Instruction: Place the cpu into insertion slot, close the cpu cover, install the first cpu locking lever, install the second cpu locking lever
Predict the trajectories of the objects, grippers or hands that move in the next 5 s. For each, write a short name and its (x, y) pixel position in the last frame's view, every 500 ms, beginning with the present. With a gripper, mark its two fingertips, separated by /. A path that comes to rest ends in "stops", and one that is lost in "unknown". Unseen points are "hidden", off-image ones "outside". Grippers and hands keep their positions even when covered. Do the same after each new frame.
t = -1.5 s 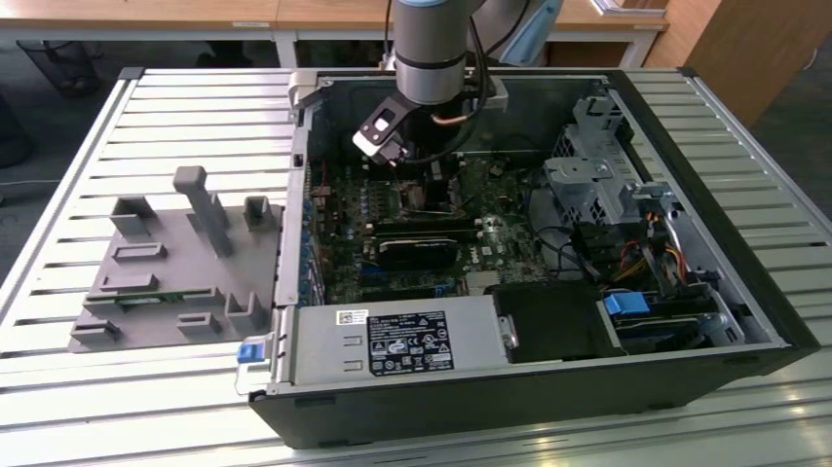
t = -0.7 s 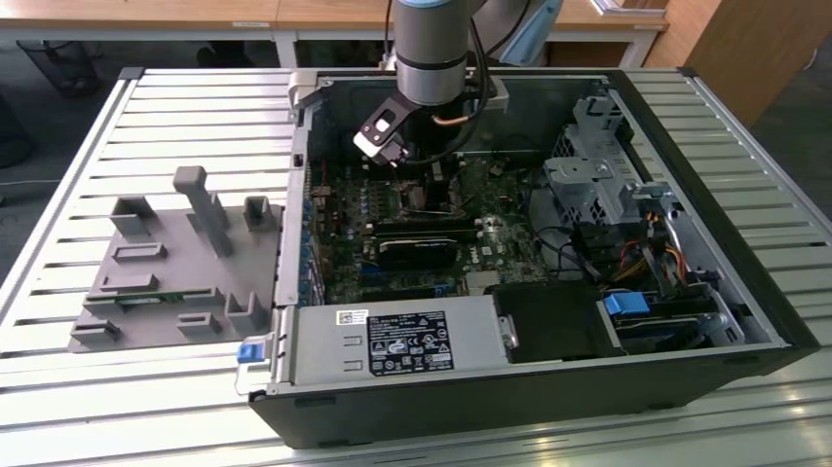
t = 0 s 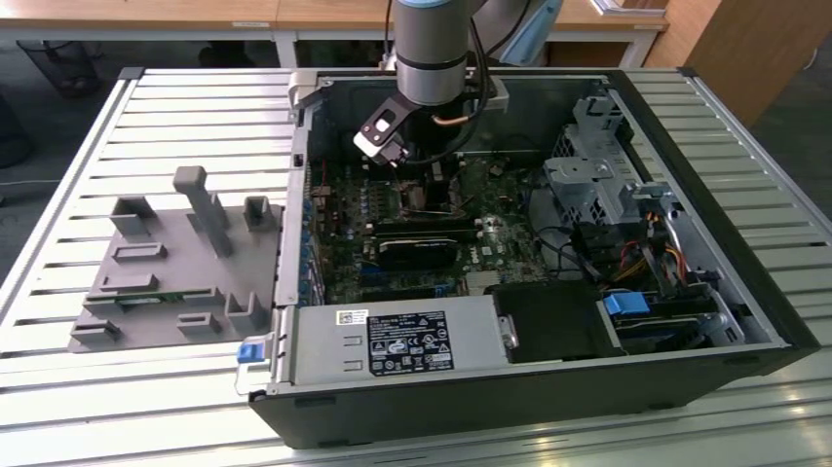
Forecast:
gripper: (432, 214)/(428, 192) (433, 216)/(428, 190) (433, 216)/(428, 190) (433, 215)/(428, 189) (433, 214)/(428, 189) (433, 214)/(428, 189) (434, 213)/(429, 188) (434, 209)/(429, 184) (433, 203)/(429, 186) (431, 198)/(430, 192) (431, 194)/(431, 194)

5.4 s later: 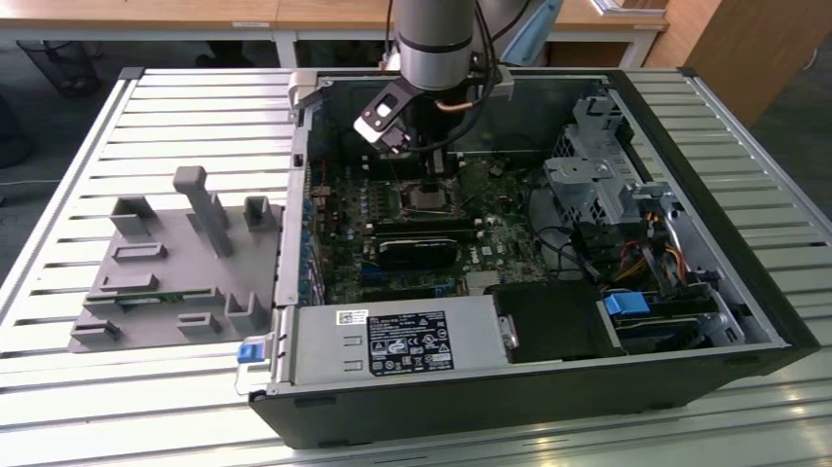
gripper: (431, 194)/(431, 193) (431, 193)/(431, 193) (431, 192)/(431, 192) (431, 191)/(431, 190) (431, 188)/(431, 188) (430, 186)/(430, 185) (430, 187)/(430, 186) (431, 187)/(431, 187) (431, 181)/(431, 181) (431, 175)/(431, 175) (433, 175)/(433, 174)

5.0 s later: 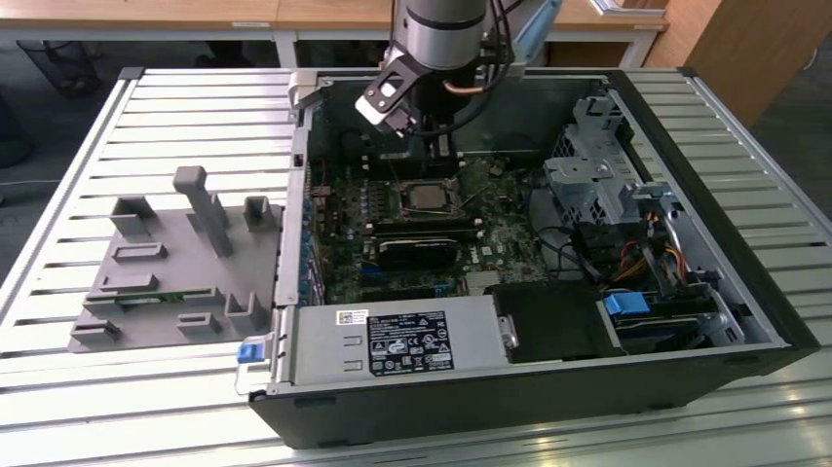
gripper: (433, 175)/(433, 174) (438, 174)/(438, 174) (439, 169)/(439, 169) (440, 167)/(440, 166) (445, 166)/(445, 165) (452, 166)/(452, 165) (457, 165)/(457, 165) (460, 165)/(460, 165) stops

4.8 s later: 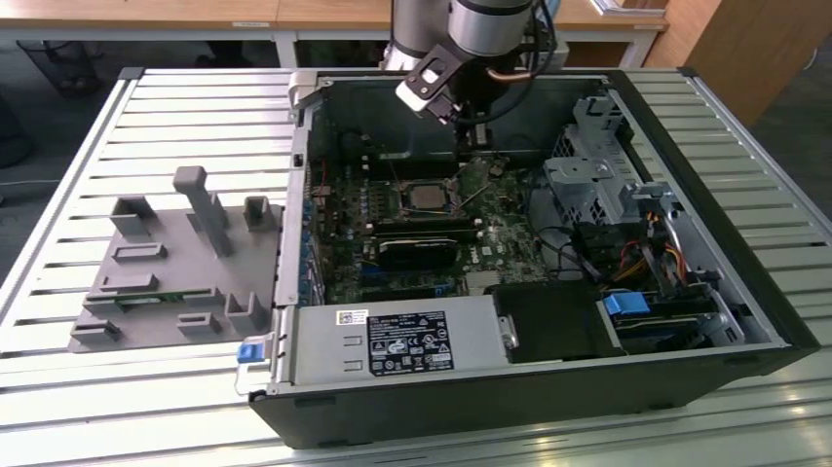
gripper: (463, 163)/(463, 163) (466, 164)/(466, 163) (468, 165)/(468, 165) (470, 166)/(470, 166) (475, 167)/(475, 166) (478, 167)/(478, 167) (482, 168)/(482, 167) (486, 168)/(486, 167) (489, 167)/(489, 167) stops

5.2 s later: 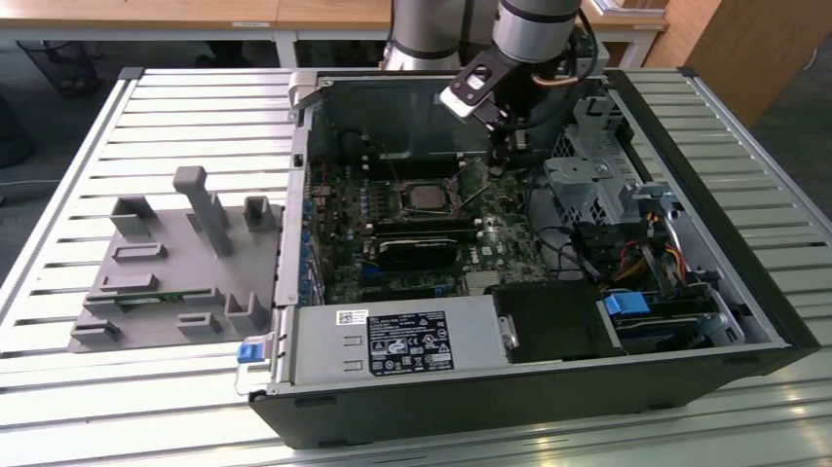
gripper: (495, 167)/(495, 167) (497, 167)/(497, 167) (498, 168)/(498, 167) (500, 169)/(500, 168) (499, 170)/(499, 170) (499, 173)/(499, 172) (496, 173)/(496, 173) (490, 174)/(490, 173) (485, 174)/(485, 174) (480, 175)/(479, 174) (474, 176)/(474, 175)

